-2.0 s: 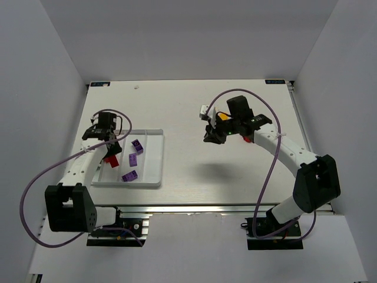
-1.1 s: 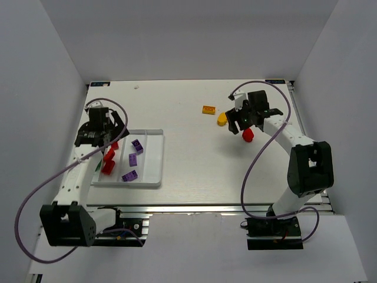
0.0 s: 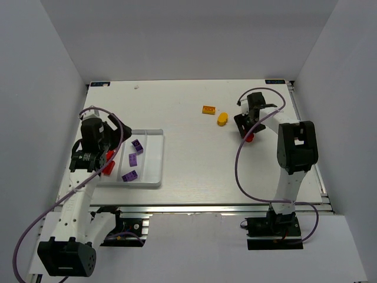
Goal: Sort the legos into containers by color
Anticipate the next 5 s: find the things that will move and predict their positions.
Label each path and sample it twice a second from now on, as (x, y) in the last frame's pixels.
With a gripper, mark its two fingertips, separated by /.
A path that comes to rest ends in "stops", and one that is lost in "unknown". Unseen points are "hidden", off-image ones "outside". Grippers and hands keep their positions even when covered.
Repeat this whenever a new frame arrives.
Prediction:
red rounded lego: (248, 135) (231, 131) (197, 136) (178, 145) (172, 146) (170, 148) (165, 149) (142, 149) (119, 149) (117, 147) (116, 148)
robot's left gripper: (113, 140)/(129, 128) (115, 138)/(130, 127) (139, 139)/(150, 131) (157, 148)/(166, 141) (164, 151)/(173, 144) (166, 149)/(174, 144) (168, 150)/(172, 147) (128, 148)/(135, 145) (114, 148)/(121, 146) (112, 145)/(119, 143) (111, 145)/(119, 143)
robot's right gripper: (243, 137)/(255, 132) (234, 137)/(241, 134) (192, 149)/(190, 140) (177, 153)/(175, 143) (173, 152)/(172, 142) (171, 155)/(169, 145) (171, 156)/(169, 138) (190, 152)/(190, 140) (193, 145)/(193, 145) (195, 145)/(195, 144) (195, 147)/(196, 141)

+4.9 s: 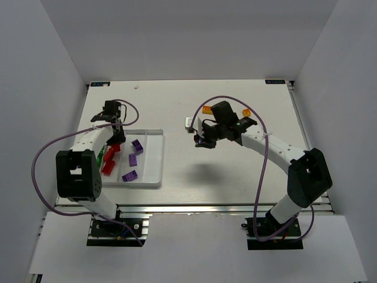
red rounded lego: (115, 147) (116, 153) stops
small square orange lego: (246, 113) (246, 113) hidden (246, 113) (246, 113) (246, 113) (244, 112) (229, 108) (178, 128) hidden (154, 141)
robot's left gripper: (112, 144)/(119, 143) (106, 143)/(121, 139) (109, 134)/(126, 125) (125, 136)/(140, 128) (128, 137)/(142, 128) (129, 138)/(143, 129) (130, 138)/(143, 128) (129, 135)/(142, 126) (121, 139)/(134, 129) (113, 147)/(127, 135) (114, 147)/(128, 135)
robot's right gripper: (195, 146)/(196, 143) (196, 148)/(197, 139) (204, 119)/(211, 108) (224, 105)/(236, 97) (236, 109)/(249, 106) (243, 115)/(254, 113) (243, 113)/(248, 111) (226, 103)/(230, 100) (173, 134)/(174, 129) (160, 146)/(161, 141) (152, 143)/(153, 138)

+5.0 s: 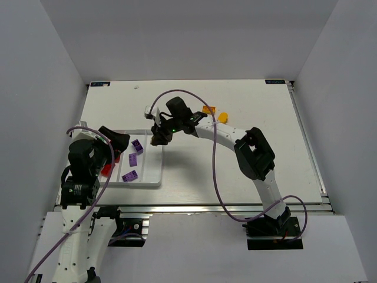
small square orange lego: (154, 141) (154, 151) (154, 151) (154, 151) (154, 151) (154, 151) (154, 151) hidden hidden hidden hidden
rounded yellow-orange lego: (222, 119) (222, 119) (222, 119) (222, 119) (222, 119) (222, 122) (201, 127) (168, 147) (154, 162) (151, 166) (151, 166)
robot's left gripper: (114, 147)/(128, 135) (121, 147)/(132, 135) (141, 137)/(143, 134) (161, 135)/(171, 128) (155, 129)/(165, 122) (149, 132)/(159, 124) (144, 133)/(155, 126) (132, 134)/(143, 127) (127, 142)/(137, 133) stops
robot's right gripper: (152, 144)/(153, 139) (150, 147)/(153, 137) (177, 115)/(177, 115) (211, 105)/(226, 102) (217, 115)/(232, 116) (220, 120)/(228, 121) (197, 128)/(202, 125) (161, 157)/(161, 150) (148, 160)/(149, 152) (148, 161)/(151, 150) (186, 115)/(195, 103)

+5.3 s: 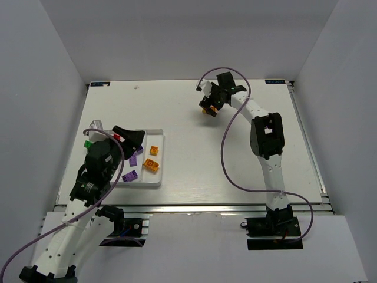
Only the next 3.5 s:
orange rectangular lego: (209, 110) (208, 114) (207, 119) (162, 145) (151, 139) (152, 147) stops
robot's right gripper: (207, 113)/(214, 100) (208, 117)/(212, 105) (207, 122)/(209, 117) (163, 149)/(163, 144) (152, 143)/(155, 140) (150, 146)/(156, 139) (161, 136)/(169, 124) (204, 104)/(218, 93)

